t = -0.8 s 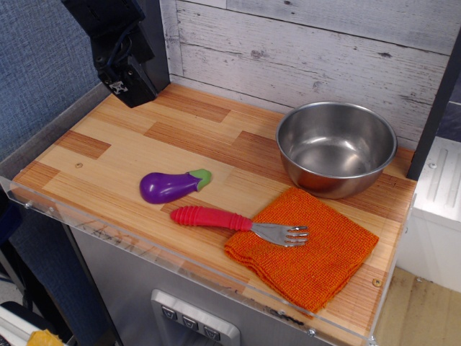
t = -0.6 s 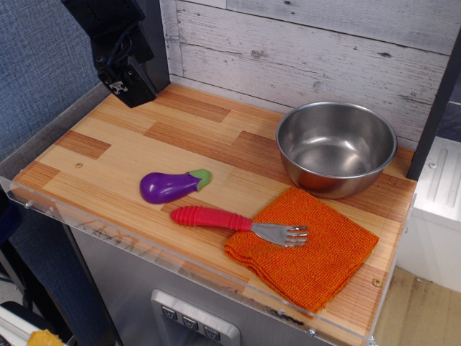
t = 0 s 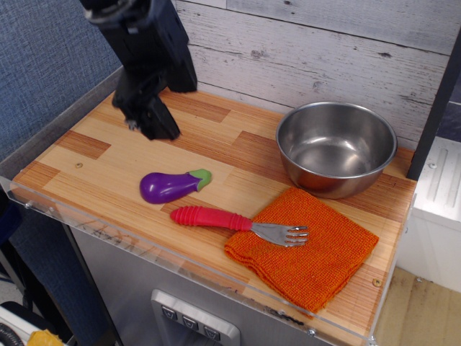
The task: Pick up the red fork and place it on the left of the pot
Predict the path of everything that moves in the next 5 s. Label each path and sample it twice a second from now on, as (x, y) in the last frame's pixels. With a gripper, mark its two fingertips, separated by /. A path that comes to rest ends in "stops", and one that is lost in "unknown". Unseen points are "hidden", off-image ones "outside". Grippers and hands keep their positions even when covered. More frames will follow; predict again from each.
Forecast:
red-handled fork: (239, 225) (239, 225) (239, 225) (239, 226) (239, 231) (243, 237) (248, 228) (217, 147) (202, 100) (187, 89) (179, 110)
orange folded cloth: (301, 249) (301, 249) (301, 249) (301, 249) (300, 255) (301, 259) stops
black robot gripper: (167, 137)/(185, 89) (178, 208)/(207, 157) (182, 232)/(207, 185) (191, 250)/(215, 205) (205, 243)/(216, 222) (209, 247)/(219, 226) (212, 239)/(223, 217) (185, 161)/(196, 139) (173, 114)/(180, 96) (161, 103)/(166, 87) (155, 120)/(159, 105)

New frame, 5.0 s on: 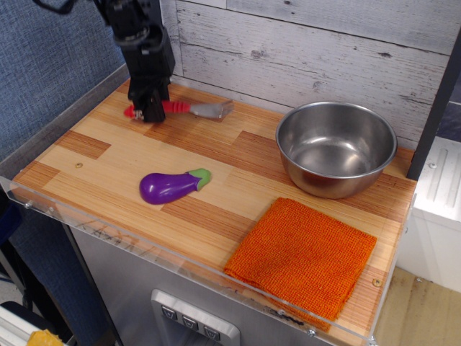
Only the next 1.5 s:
red-handled fork: (179, 110) (179, 119) stops
black robot gripper: (155, 120)/(159, 105) (153, 132)/(158, 115) (151, 139)/(159, 112) (142, 120)/(152, 89)

